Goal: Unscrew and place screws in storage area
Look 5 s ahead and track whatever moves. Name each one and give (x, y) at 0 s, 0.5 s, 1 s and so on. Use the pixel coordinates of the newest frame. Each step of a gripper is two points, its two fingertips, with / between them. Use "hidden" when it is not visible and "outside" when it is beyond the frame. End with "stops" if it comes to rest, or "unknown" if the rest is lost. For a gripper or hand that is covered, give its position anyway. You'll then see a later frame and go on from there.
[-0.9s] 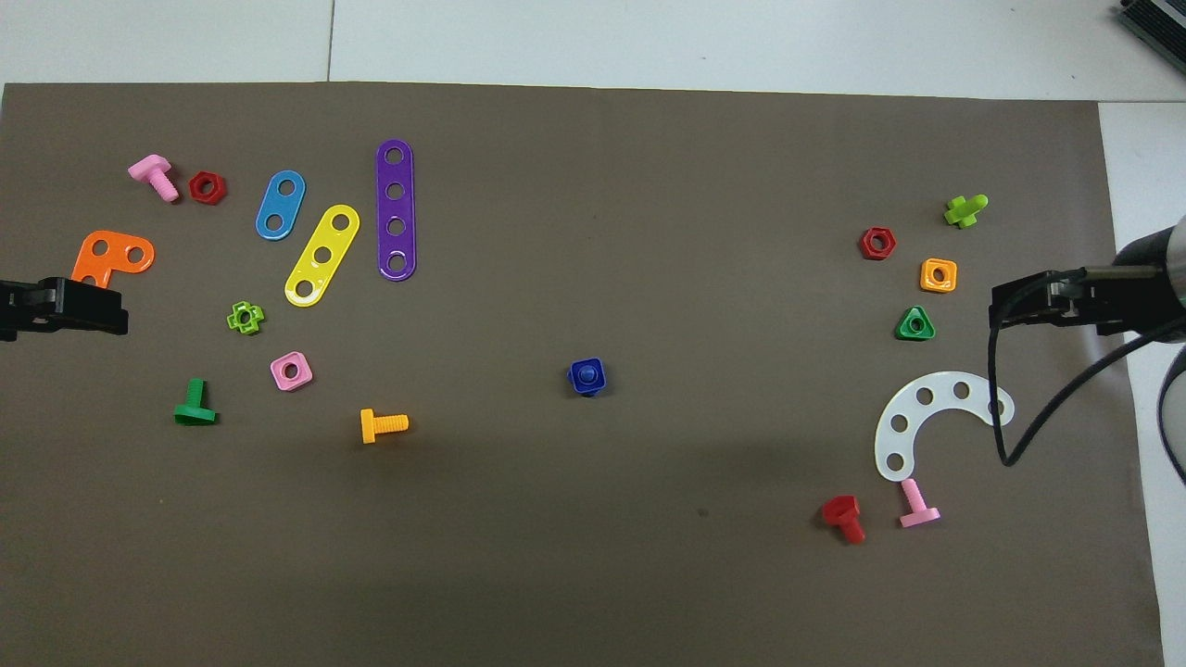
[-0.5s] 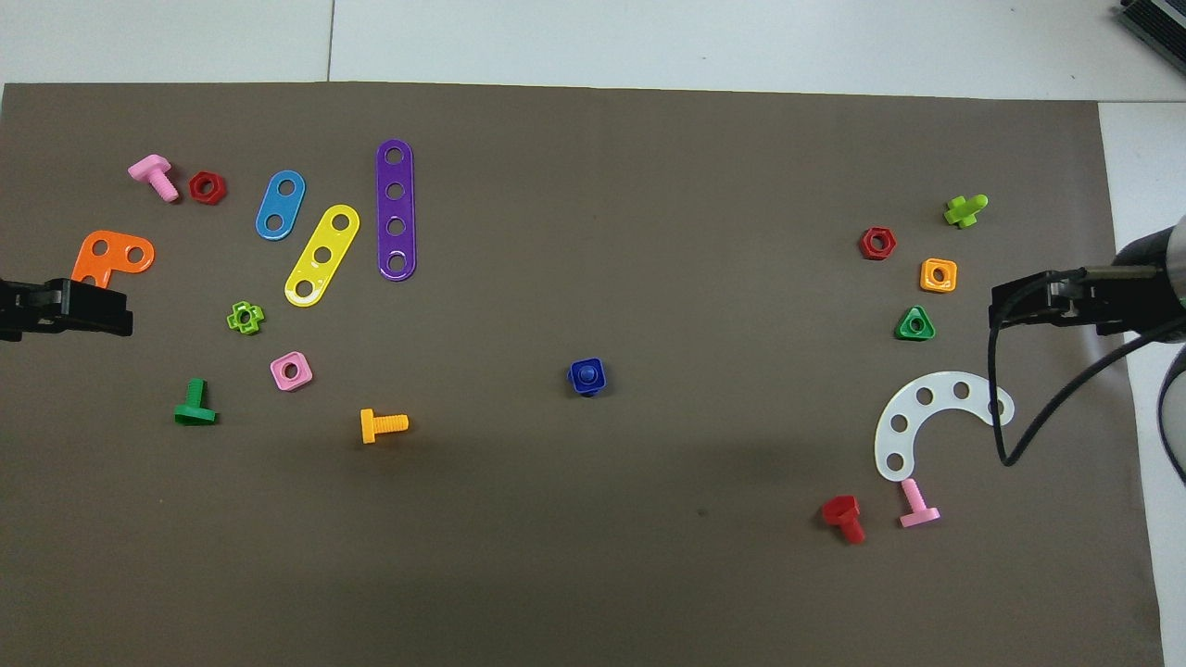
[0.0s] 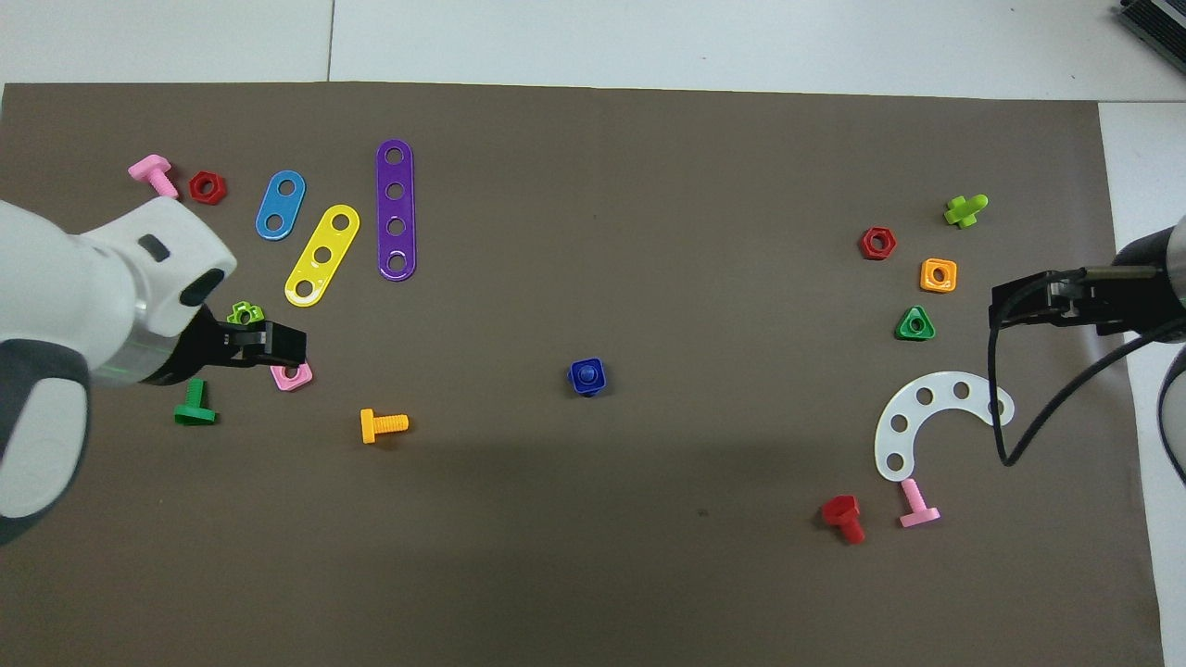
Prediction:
blue square nut: (587, 376) (587, 376) (587, 376) (587, 376) (587, 376) (587, 376) (567, 350) (473, 306) (402, 324) (380, 324) (378, 322)
robot's left gripper: (292, 354)/(199, 357) (504, 332)/(428, 349) (591, 339)/(528, 354) (603, 342)/(549, 354) (607, 355)/(561, 364) (601, 361)/(570, 367) (583, 337)/(550, 344) (494, 294)/(461, 300) (421, 327)/(389, 323) (399, 306)/(341, 295) (280, 300)/(200, 290)
robot's right gripper: (1100, 324)/(999, 319) (1103, 324)/(1001, 318) (1102, 324)/(1001, 318) (1102, 324)/(1001, 318) (1102, 324)/(1001, 318) (1101, 324)/(1000, 319) (1093, 324)/(993, 319) (943, 336)/(853, 337) (755, 360)/(677, 359) (656, 362)/(592, 361) (616, 359)/(566, 360)

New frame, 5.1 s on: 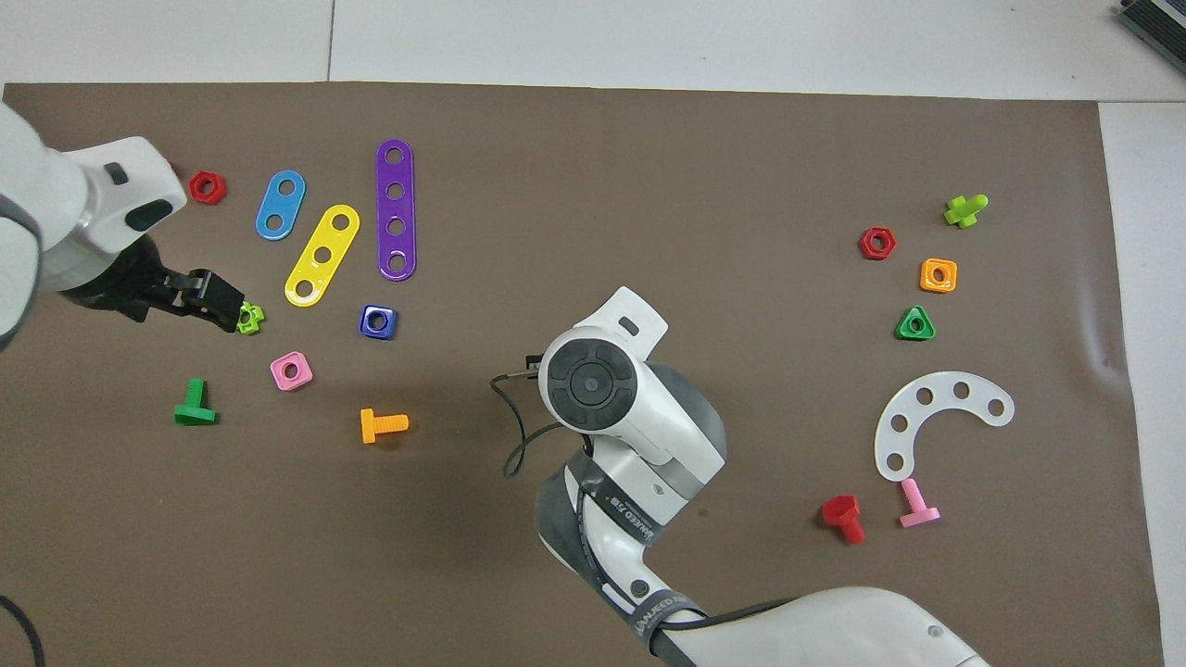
blue screw with triangular head: hidden hidden hidden (803, 348) (834, 345) stops
robot's left gripper: (228, 319)/(143, 311) (106, 359)/(7, 359) (102, 300)/outside (101, 307)/outside (108, 315)/(3, 321) (110, 316)/(5, 323) (110, 316)/(5, 323) (108, 316)/(3, 323) (107, 317)/(1, 323) (84, 322)/outside (85, 331)/outside
robot's right gripper: (612, 356)/(566, 359) (597, 356)/(583, 357) (713, 343)/(699, 346) (804, 330)/(791, 335) (839, 326)/(827, 332) (882, 312)/(823, 336) (1005, 290)/(917, 301) (1099, 294)/(994, 292) (1120, 319)/(1013, 316) (1116, 331)/(1009, 323) (1111, 325)/(1004, 318)

